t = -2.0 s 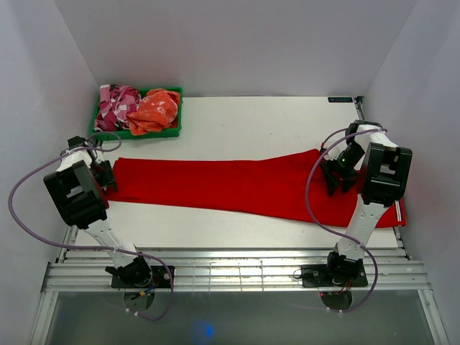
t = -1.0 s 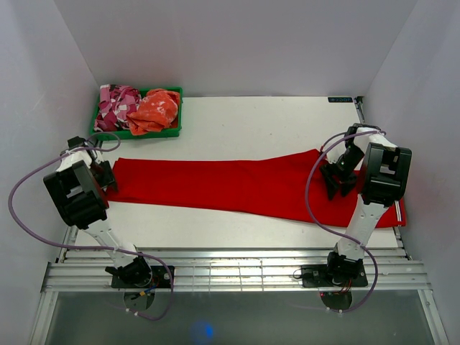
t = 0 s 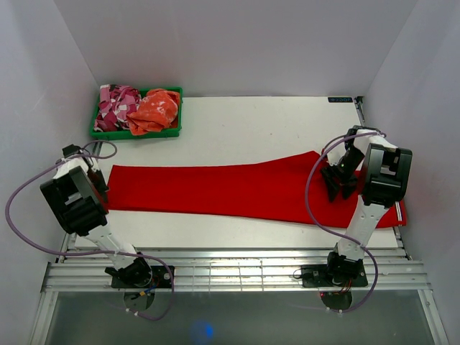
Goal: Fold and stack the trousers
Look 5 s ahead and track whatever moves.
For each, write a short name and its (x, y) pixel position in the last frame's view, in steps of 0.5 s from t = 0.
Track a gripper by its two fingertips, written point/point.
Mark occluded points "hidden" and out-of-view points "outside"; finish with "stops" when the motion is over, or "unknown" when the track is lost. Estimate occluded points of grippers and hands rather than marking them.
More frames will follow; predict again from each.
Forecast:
red trousers: (267, 192) (267, 192) (267, 192) (267, 192) (259, 190) (256, 189) (265, 190) (273, 190) (277, 191) (279, 192) (282, 192)
robot's left gripper: (105, 202)/(105, 202) (88, 195)/(110, 188) (105, 197)/(121, 193) (111, 196)/(111, 196) (96, 184)/(96, 184) (102, 164)/(102, 164) (175, 156)/(175, 156) (226, 164)/(226, 164) (243, 174)/(243, 174) (254, 183)/(254, 183) (262, 189)/(262, 189)
robot's right gripper: (331, 202)/(344, 199) (327, 201)/(343, 198) (336, 183)/(352, 176) (340, 182)/(352, 178) (339, 186)/(351, 182) (345, 189)/(356, 185) (351, 201)/(361, 200) (350, 206)/(360, 204) (350, 206)/(360, 204) (349, 208)/(359, 207) (348, 210)/(358, 209)

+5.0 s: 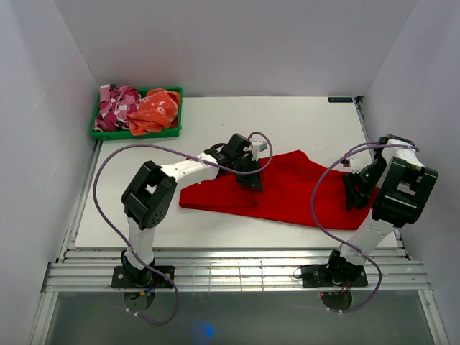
robot's left gripper: (262, 190)/(262, 190) (255, 180)/(269, 185) (174, 148)/(188, 145) (150, 155)/(166, 154) (149, 153)/(166, 153) (149, 153)/(166, 152) (148, 154)/(165, 153) (148, 157)/(165, 156) (155, 168)/(172, 167) (177, 190)/(189, 185) (184, 192)/(184, 192)
robot's right gripper: (348, 211)/(358, 209) (344, 202)/(353, 200) (288, 174)/(296, 171) (269, 174)/(275, 174) (268, 183)/(268, 183) (275, 183)/(279, 183) (270, 184)/(276, 186) (269, 187)/(269, 187) (268, 192)/(268, 192) (270, 194)/(270, 194) (265, 193)/(269, 194)

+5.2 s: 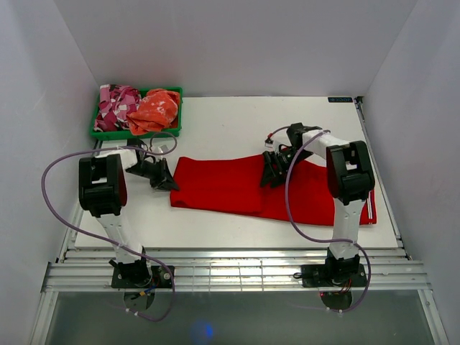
red trousers: (271, 189) (240, 179) (231, 174) (242, 178) (248, 180) (252, 181) stops
robot's left gripper: (178, 189)/(178, 189) (138, 166)/(138, 166) (187, 153)/(187, 153) (231, 159)/(231, 159) (272, 174)/(272, 174) (292, 185)/(292, 185) (296, 191)/(296, 191) (301, 193)/(301, 193) (290, 193)/(303, 191) (242, 153)/(259, 151) (226, 157)/(230, 153)
robot's right gripper: (261, 186)/(271, 187) (300, 179)/(314, 178) (302, 188)/(314, 192) (299, 193)/(301, 194) (296, 194)/(296, 194) (294, 195)/(294, 195) (294, 195)/(294, 195) (293, 194)/(293, 194) (293, 193)/(297, 196) (322, 165)/(336, 166) (280, 190)/(283, 192)

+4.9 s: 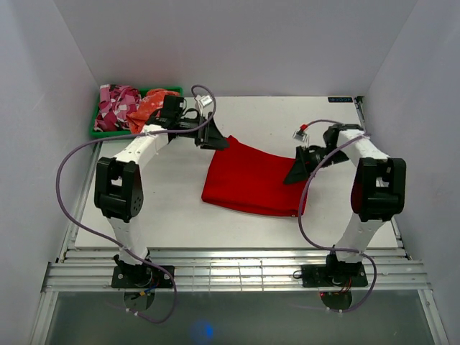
red trousers: (253, 180) (257, 179) (264, 174) (265, 172) (268, 168) (270, 165) (283, 149) (309, 140) (310, 140) (311, 139) (313, 136)
robot's left gripper: (226, 149)/(230, 146) (221, 195)/(226, 190) (230, 145)/(235, 144) (229, 145)/(234, 142) (187, 99)/(206, 100) (146, 132)/(168, 131) (133, 136)/(157, 136) stops
robot's right gripper: (283, 182)/(287, 183) (282, 194)/(289, 201) (291, 165)/(298, 165) (289, 162)/(297, 164) (268, 163)/(284, 152) (259, 184)/(278, 179) (283, 152)/(303, 152) (311, 140)/(332, 144) (318, 146)/(335, 138) (315, 152)/(330, 143) (309, 145)/(328, 141)

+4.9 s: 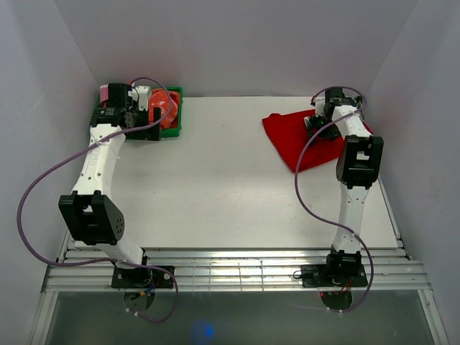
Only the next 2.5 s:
red trousers: (314, 137) (310, 132) (310, 132) (311, 129) (314, 122) (316, 119)
robot's left gripper: (136, 136)/(159, 137) (135, 136)/(158, 137) (134, 138)/(157, 139) (128, 139)/(152, 140) stops
robot's right gripper: (310, 146)/(329, 141) (303, 141)/(321, 136) (304, 152)/(325, 147) (278, 174)/(295, 174) (261, 146)/(277, 148) (262, 144)/(279, 145)

